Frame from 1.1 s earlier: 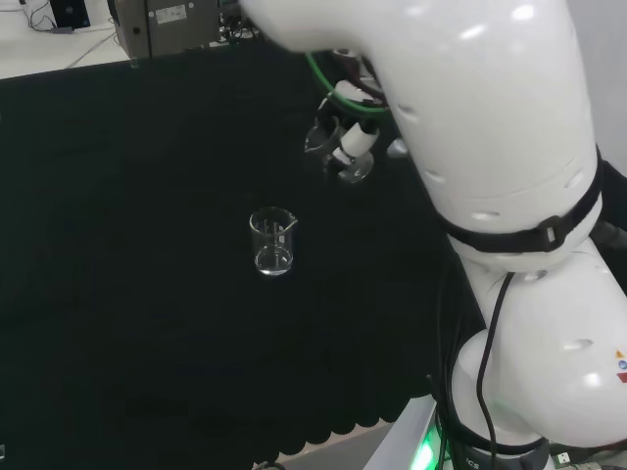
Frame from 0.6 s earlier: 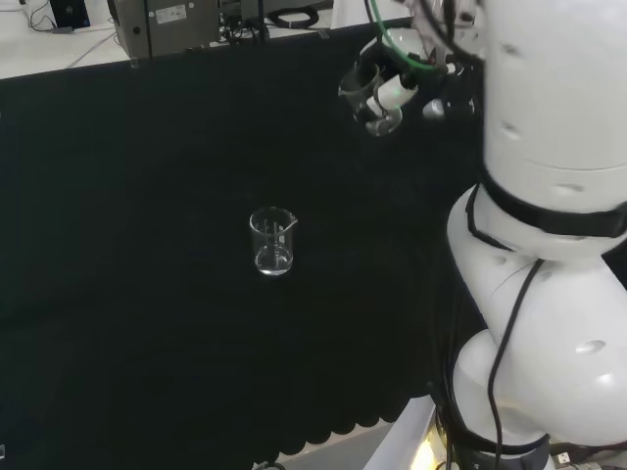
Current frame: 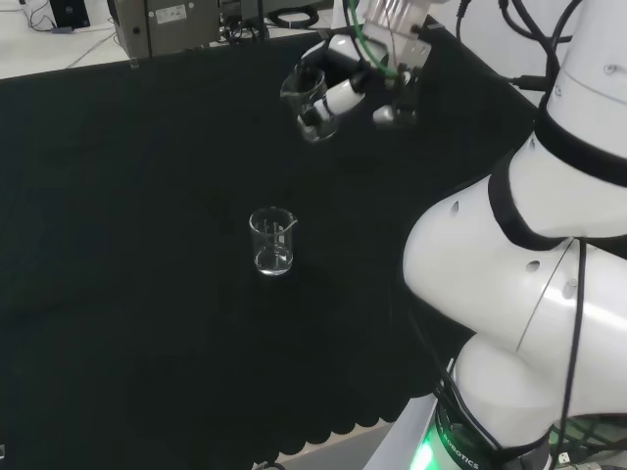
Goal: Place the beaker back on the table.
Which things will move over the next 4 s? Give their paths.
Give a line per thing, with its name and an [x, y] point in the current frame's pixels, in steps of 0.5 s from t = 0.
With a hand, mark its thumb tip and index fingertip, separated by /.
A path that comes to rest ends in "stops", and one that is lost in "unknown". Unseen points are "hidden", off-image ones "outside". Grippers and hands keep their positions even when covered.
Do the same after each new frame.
clear glass beaker: [310, 105] [311, 150] [311, 152] [306, 156] [297, 160] [294, 163] stops
white and black robot hand: [306, 119]/[301, 68] [307, 162]/[300, 117] [307, 163]/[302, 119] [301, 167]/[298, 124] [292, 171]/[288, 128] [289, 174]/[285, 132] [291, 176]/[281, 135] [293, 172]/[277, 129] [295, 165]/[273, 118]

